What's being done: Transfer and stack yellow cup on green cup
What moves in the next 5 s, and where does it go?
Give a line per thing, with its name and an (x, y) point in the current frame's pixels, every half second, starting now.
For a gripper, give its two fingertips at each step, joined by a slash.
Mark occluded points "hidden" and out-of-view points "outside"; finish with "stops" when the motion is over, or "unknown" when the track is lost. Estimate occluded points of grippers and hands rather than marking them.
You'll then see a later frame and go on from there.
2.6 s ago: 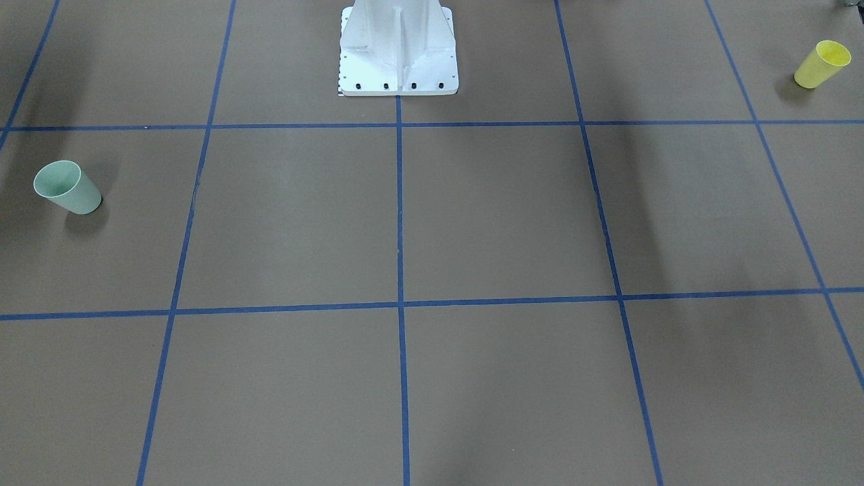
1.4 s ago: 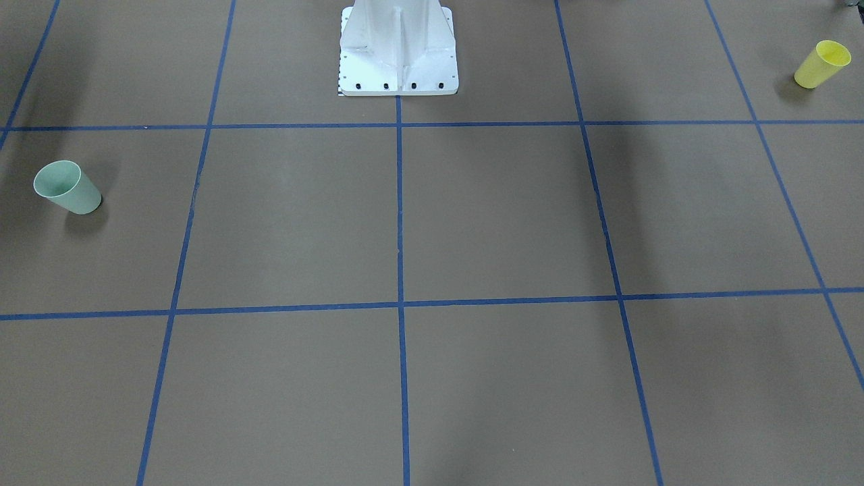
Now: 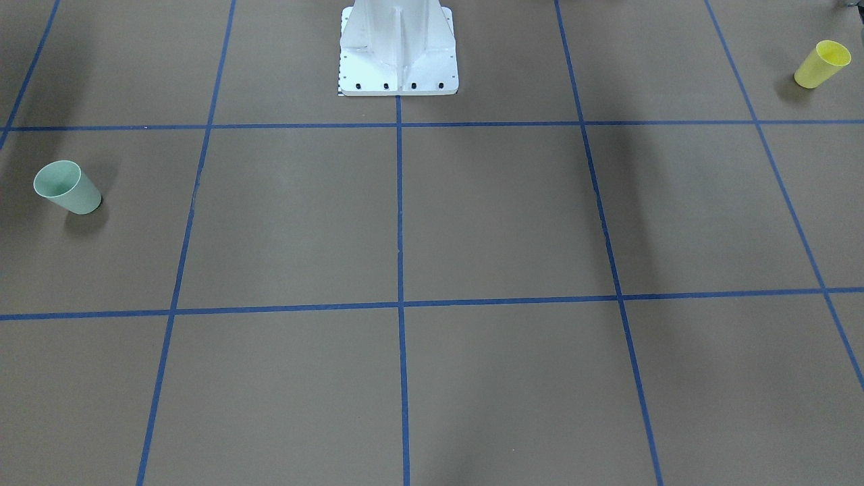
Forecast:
robot's left gripper: outside outside outside outside outside outside outside outside outside (831, 66)/(863, 93) (818, 76)/(854, 98)

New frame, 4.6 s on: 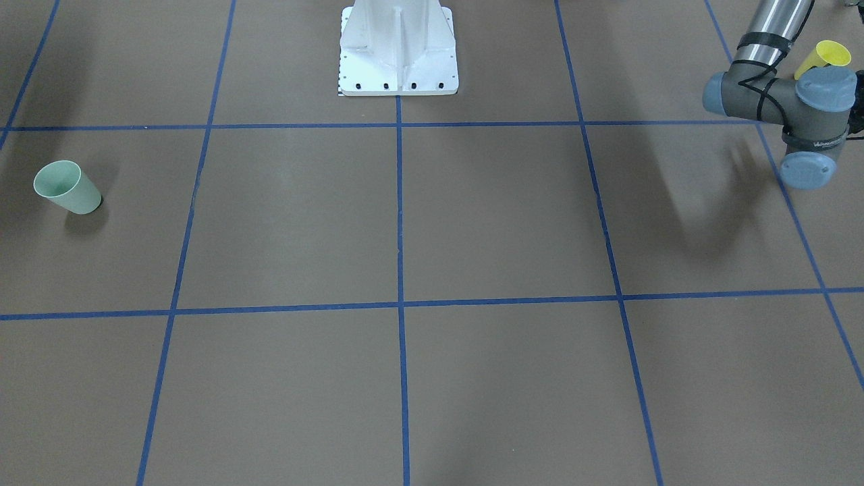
robot's left gripper: (826, 68)/(859, 95) (818, 77)/(854, 98) (815, 65)/(853, 80) (806, 55)/(843, 65) (799, 55)/(836, 64) (797, 56)/(832, 65) (799, 55)/(824, 62) (806, 50)/(829, 59) (840, 31)/(862, 45) outside outside

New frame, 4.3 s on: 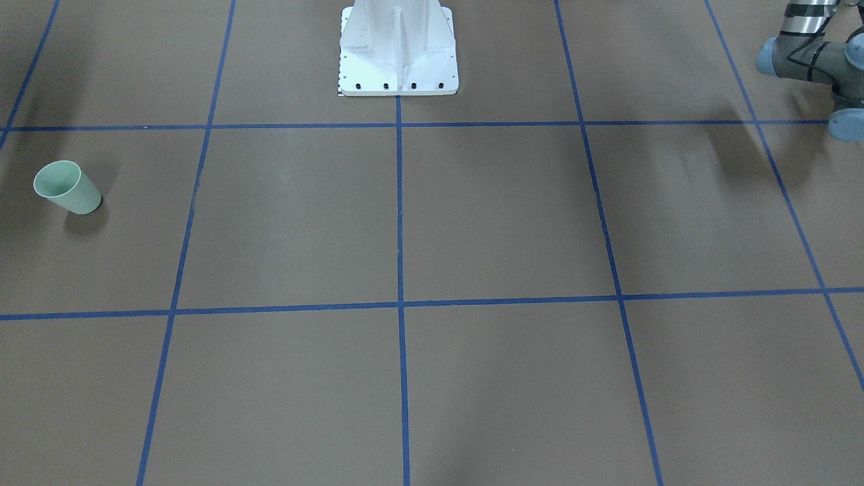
yellow cup: hidden hidden hidden hidden hidden hidden hidden hidden (798, 216) (724, 178) (637, 133)
robot's left gripper: outside outside outside outside outside outside outside outside (818, 254)/(774, 240) (697, 205)/(665, 173) (622, 172)/(602, 134)

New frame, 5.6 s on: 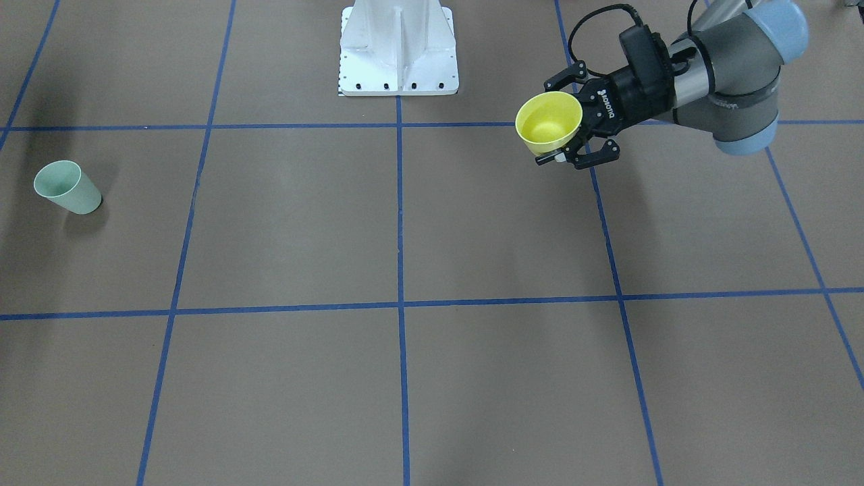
yellow cup: (548, 124) (503, 131) (461, 138) (454, 139) (448, 140) (447, 138) (447, 138) (447, 136) (445, 134) (439, 133) (409, 143)
robot's left gripper: (536, 161)/(522, 123) (478, 161)/(470, 126) (455, 173)/(449, 139) (450, 176)/(446, 145) (442, 173)/(437, 142) (442, 171)/(438, 141) (441, 171)/(437, 140) (441, 171)/(437, 140) (438, 165)/(435, 135) (437, 159)/(432, 116) (439, 166)/(431, 121)
robot's right gripper: outside (71, 161)/(22, 184) (278, 149)/(231, 177) (375, 125)/(326, 148) (426, 110)/(376, 129) (443, 120)/(392, 134) (447, 136)/(397, 147) (449, 135)/(402, 147) (431, 141)/(426, 143) (424, 144)/(421, 145) (394, 148)/(392, 149)

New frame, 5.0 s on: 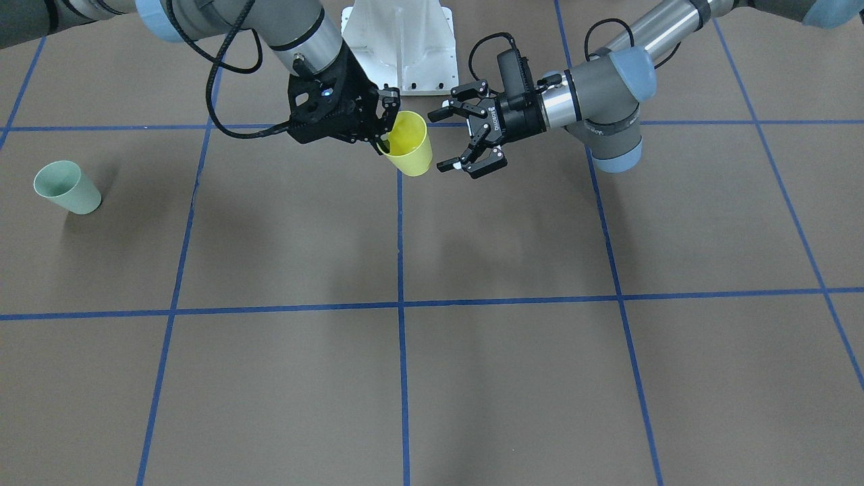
yellow cup: (408, 143) (285, 200) (174, 251) hidden hidden hidden hidden hidden (23, 170) (43, 170) (43, 164)
robot's left gripper: (439, 167)/(431, 121) (447, 181)/(434, 136) (490, 229)/(464, 186) (604, 299)/(561, 261) (752, 314)/(697, 286) outside/(832, 263) outside outside outside stops
robot's right gripper: (391, 150)/(389, 151) (305, 203)/(302, 204) (137, 253)/(134, 253) outside outside outside outside outside (8, 171)/(5, 171) (28, 171)/(26, 171) (16, 156)/(14, 156)

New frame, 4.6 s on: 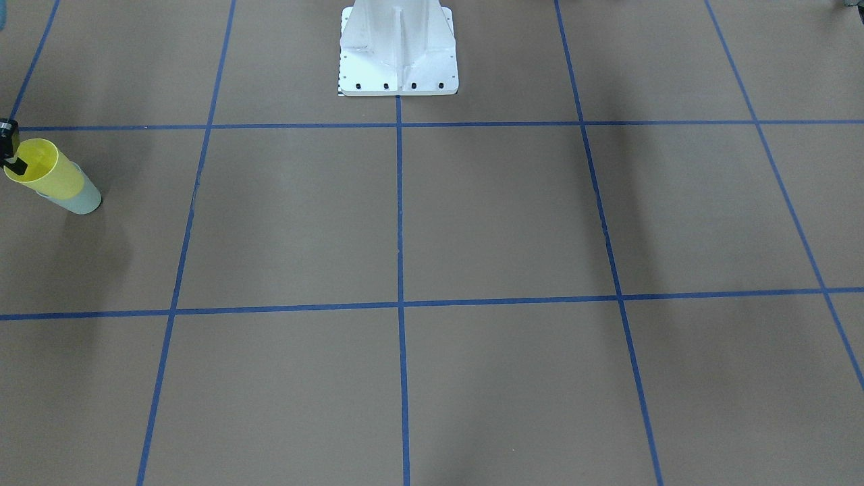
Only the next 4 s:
robot's right gripper: (25, 169)/(23, 169) (15, 154)/(12, 154) (14, 155)/(11, 155) (12, 158)/(9, 158) (26, 156)/outside (17, 156)/outside outside outside outside

